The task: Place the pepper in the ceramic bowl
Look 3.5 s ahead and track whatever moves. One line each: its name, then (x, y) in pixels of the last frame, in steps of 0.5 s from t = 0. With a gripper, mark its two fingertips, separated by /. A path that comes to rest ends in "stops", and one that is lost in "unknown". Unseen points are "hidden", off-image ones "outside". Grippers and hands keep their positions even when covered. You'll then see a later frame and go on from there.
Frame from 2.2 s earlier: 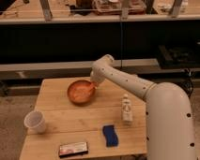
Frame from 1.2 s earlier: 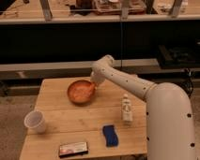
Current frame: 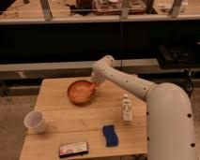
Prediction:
orange pepper: (92, 88) (92, 88) (91, 88) (91, 88) (89, 89) (87, 91) stops
robot's right gripper: (96, 85)/(92, 81) (96, 85)/(92, 81) (97, 85)/(92, 81) (98, 86)/(90, 80) (98, 86)/(91, 80) (98, 86)/(91, 80) (101, 88)/(88, 77) (102, 89)/(88, 76)

